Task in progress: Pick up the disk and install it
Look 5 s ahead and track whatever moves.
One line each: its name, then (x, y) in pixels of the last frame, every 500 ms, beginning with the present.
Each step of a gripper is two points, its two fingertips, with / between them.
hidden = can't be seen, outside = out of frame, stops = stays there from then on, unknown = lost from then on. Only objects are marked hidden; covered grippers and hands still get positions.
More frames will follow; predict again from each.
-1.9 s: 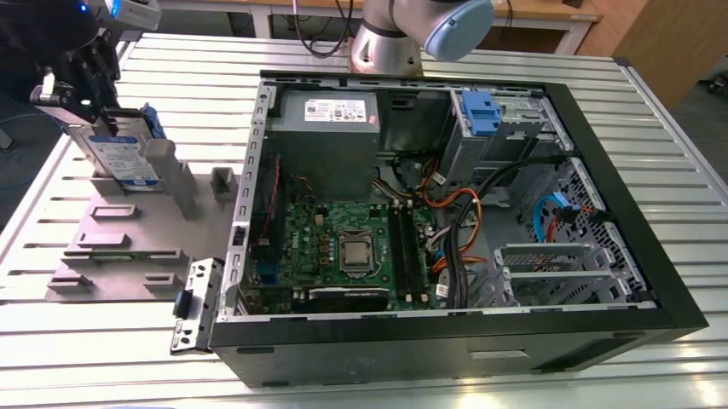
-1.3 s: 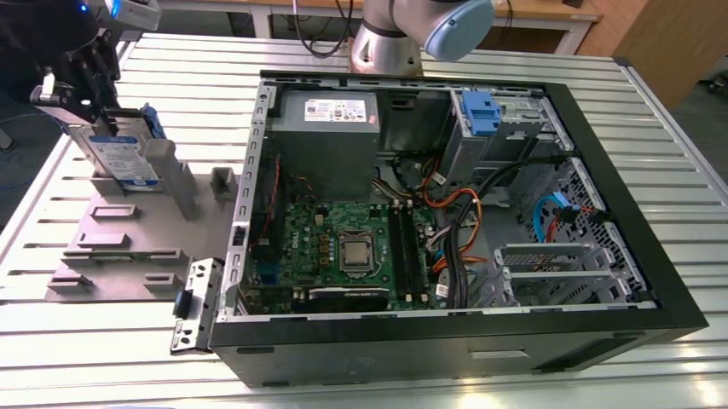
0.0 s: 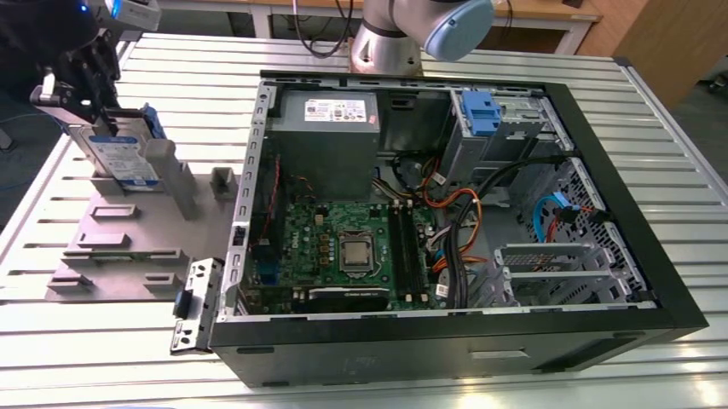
hard disk in blue caddy: (129, 155) (126, 151) (126, 150) (125, 150) (125, 149) (124, 148) (123, 147) (123, 146) stops
gripper: (117, 132)/(110, 146) (115, 128)/(108, 142) (115, 128)/(108, 142) (115, 128)/(108, 142) (115, 127)/(107, 142) (114, 125)/(106, 139) (113, 123)/(105, 137) stops

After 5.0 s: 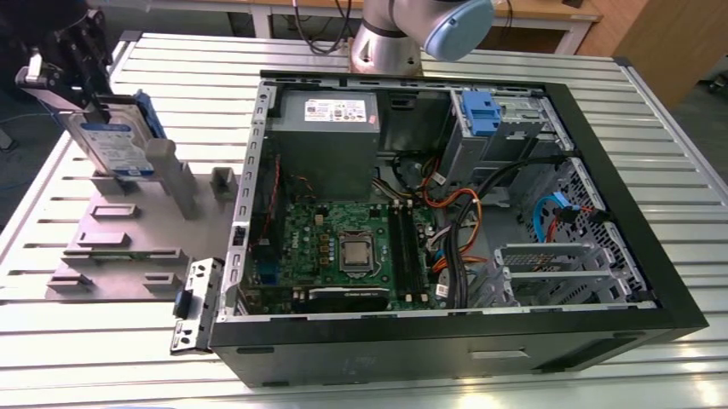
hard disk in blue caddy: (119, 142) (118, 139) (117, 137) (117, 137) (117, 137) (115, 134) (114, 131) (113, 129) stops
gripper: (110, 119)/(102, 133) (108, 115)/(100, 130) (107, 114)/(99, 128) (107, 114)/(99, 128) (107, 114)/(99, 128) (105, 111)/(97, 125) (103, 106)/(95, 121) (102, 104)/(93, 118) stops

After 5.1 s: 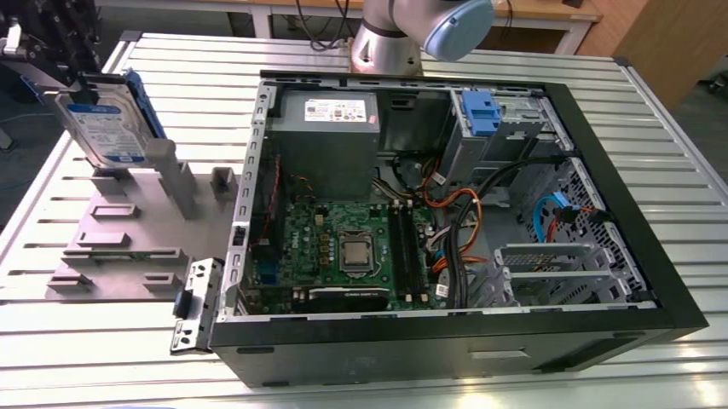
hard disk in blue caddy: (110, 125) (107, 118) (102, 108) (96, 98) (90, 86) (83, 73) (75, 60) (68, 47) (61, 34) (57, 26) (56, 23)
gripper: (99, 100)/(90, 114) (95, 92)/(86, 106) (88, 81)/(79, 95) (81, 68)/(71, 82) (72, 53)/(61, 67) (62, 35)/(50, 49) (52, 17)/(39, 31) (42, 0)/(29, 14) outside outside outside

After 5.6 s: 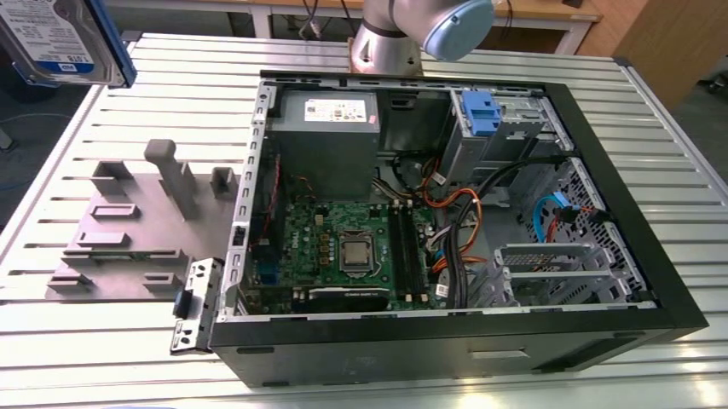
hard disk in blue caddy: (55, 19) (55, 19) (53, 16) (51, 12) (51, 12) (53, 11) (56, 11) (60, 11) (61, 11) (65, 12) (70, 12)

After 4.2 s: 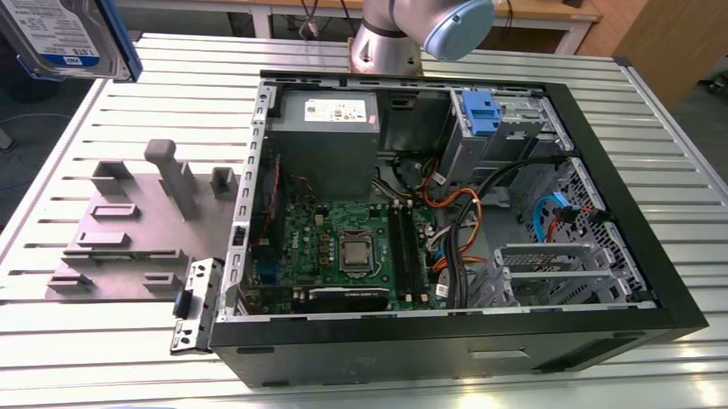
hard disk in blue caddy: (61, 11) (67, 12) (72, 13) (78, 13) (85, 13) (91, 13) (98, 13) (108, 13) (117, 14) (124, 14) (131, 14)

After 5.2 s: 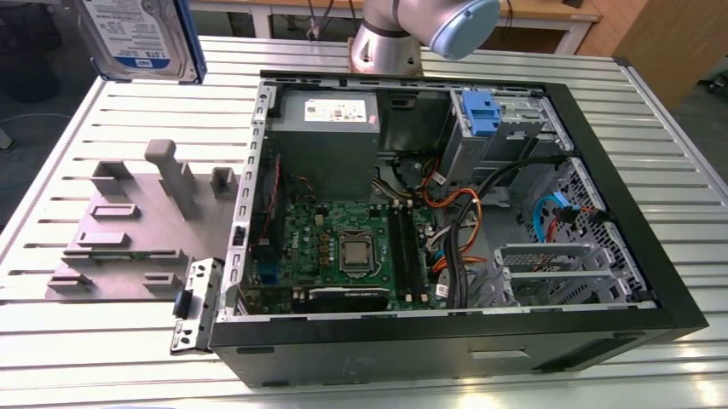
hard disk in blue caddy: (134, 14) (143, 14) (153, 15) (164, 15) (174, 15) (185, 15) (197, 15) (207, 16) (215, 16) (223, 16) (231, 16)

